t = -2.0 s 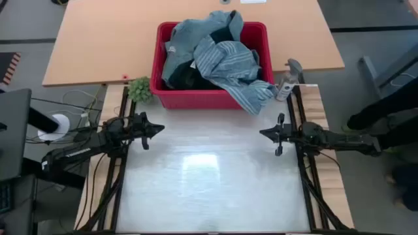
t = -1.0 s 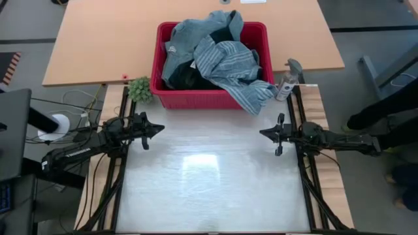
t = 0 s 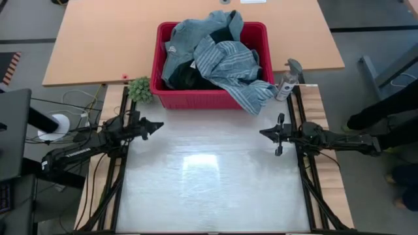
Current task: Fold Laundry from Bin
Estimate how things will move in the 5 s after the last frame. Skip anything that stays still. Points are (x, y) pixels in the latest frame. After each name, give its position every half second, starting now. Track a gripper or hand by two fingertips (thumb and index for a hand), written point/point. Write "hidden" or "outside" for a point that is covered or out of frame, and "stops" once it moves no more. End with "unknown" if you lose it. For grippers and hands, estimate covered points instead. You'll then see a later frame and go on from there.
blue striped shirt: (234, 72) (234, 72) (234, 72) (234, 72) (234, 72) (234, 72) (236, 73) (235, 72) (231, 69) (228, 65) (225, 62)
hand on the left: outside outside outside outside (184, 202)/(174, 189) (189, 210)/(180, 195) (194, 216)/(186, 203) (193, 217)/(188, 205) outside outside outside
robot's left gripper: (163, 122)/(163, 122) (158, 94)/(157, 97) (214, 62)/(216, 67) (203, 47)/(207, 53) (194, 41)/(200, 46) (200, 44)/(207, 53) (209, 66)/(211, 69) (209, 50)/(209, 50) (201, 37)/(201, 37) (191, 27)/(191, 27) (191, 24)/(191, 24)
robot's right gripper: (259, 132)/(259, 131) (259, 132)/(259, 131) (259, 131)/(259, 130) (260, 129)/(260, 129) (260, 128)/(260, 128) (260, 129)/(260, 127) (260, 128)/(260, 126) (282, 89)/(284, 88) (254, 77)/(262, 69) (249, 76)/(255, 65) (239, 79)/(242, 68)

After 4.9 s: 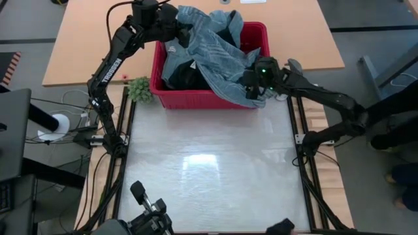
blue striped shirt: (225, 63) (224, 61) (226, 57) (236, 45) (245, 69) (254, 106) (264, 140) (273, 129) (261, 129) (241, 146) (230, 156)
robot's left gripper: (191, 24)/(191, 24) (191, 24)/(191, 24) (194, 25)/(194, 25) (192, 16)/(192, 16) (210, 65)/(210, 65) (218, 123)/(218, 123) (231, 125)/(231, 125) (278, 124)/(278, 124) (236, 133)/(236, 133) (190, 153)/(191, 155) (176, 166)/(178, 177)
robot's right gripper: (241, 80)/(244, 68) (240, 68)/(241, 63) (249, 39)/(250, 38) (278, 5)/(278, 4) (285, 23)/(286, 22) (309, 72)/(310, 72) (311, 73)/(312, 72) (309, 31)/(309, 30) (258, 60)/(258, 59) (213, 113)/(213, 113) (181, 129)/(181, 128)

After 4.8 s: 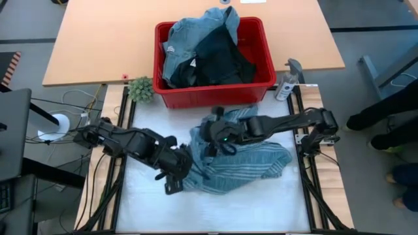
blue striped shirt: (233, 155) (227, 156) (223, 157) stops
robot's left gripper: (180, 167)/(182, 177) (170, 149)/(174, 159) (168, 147)/(170, 158) (169, 144)/(170, 155) (176, 149)/(178, 159) (175, 149)/(183, 152) (177, 162)/(182, 163) (182, 171)/(188, 174) (179, 176)/(186, 179) (181, 177)/(184, 178) (185, 173)/(185, 173)
robot's right gripper: (195, 127)/(195, 127) (171, 129)/(171, 126) (179, 124)/(178, 107) (198, 121)/(196, 104) (217, 132)/(213, 118) (230, 119)/(227, 103) (238, 113)/(236, 96) (237, 113)/(236, 96) (237, 113)/(235, 96) (237, 113)/(235, 96) (238, 117)/(236, 101)

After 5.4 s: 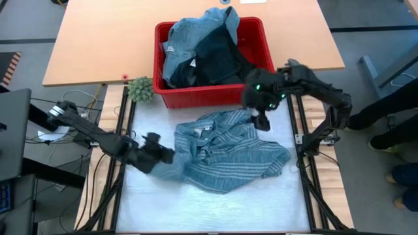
blue striped shirt: (222, 153) (222, 153) (222, 153) (222, 153) (222, 152) (222, 151) (222, 151) (222, 148) stops
robot's left gripper: (174, 150)/(174, 150) (160, 129)/(160, 129) (165, 153)/(165, 153) (190, 180)/(191, 187) (198, 180)/(198, 188) (197, 184)/(197, 192) (195, 179)/(194, 186) (193, 174)/(194, 182) (191, 167)/(193, 174) (197, 169)/(200, 176) (194, 161)/(198, 167)
robot's right gripper: (245, 127)/(244, 112) (235, 162)/(232, 148) (237, 189)/(235, 174) (238, 199)/(234, 185) (233, 195)/(233, 181) (232, 186)/(233, 179) (225, 177)/(225, 176) (217, 157)/(217, 157) (212, 141)/(212, 141) stops

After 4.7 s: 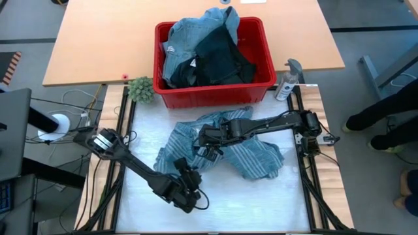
robot's left gripper: (199, 168)/(202, 175) (193, 162)/(195, 165) (191, 167)/(191, 167) (176, 177)/(180, 183) (178, 167)/(184, 175) (167, 157)/(169, 159) (170, 150)/(170, 150) (175, 164)/(176, 166) (176, 169)/(179, 174) (161, 161)/(164, 165) (158, 160)/(161, 163)

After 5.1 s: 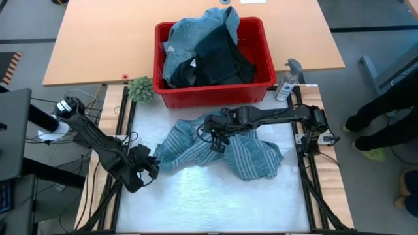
blue striped shirt: (219, 144) (221, 144) (222, 145) (222, 145) (223, 146) (223, 146) (224, 146) (220, 149) (214, 153) (211, 155) (209, 157)
robot's left gripper: (157, 159)/(161, 161) (162, 162)/(163, 162) (169, 162)/(169, 162) (161, 157)/(161, 157) (161, 164)/(165, 168) (165, 162)/(174, 164) (175, 164)/(176, 164) (187, 176)/(187, 176) (157, 156)/(157, 156) (152, 164)/(154, 165) (151, 162)/(155, 164)
robot's right gripper: (214, 132)/(214, 132) (213, 131)/(213, 130) (213, 132)/(213, 131) (216, 131)/(216, 130) (216, 130)/(216, 129) (216, 130)/(216, 129) (216, 130)/(216, 129) (217, 133)/(217, 133) (218, 141)/(218, 140) (219, 144)/(220, 141) (224, 157)/(227, 146)

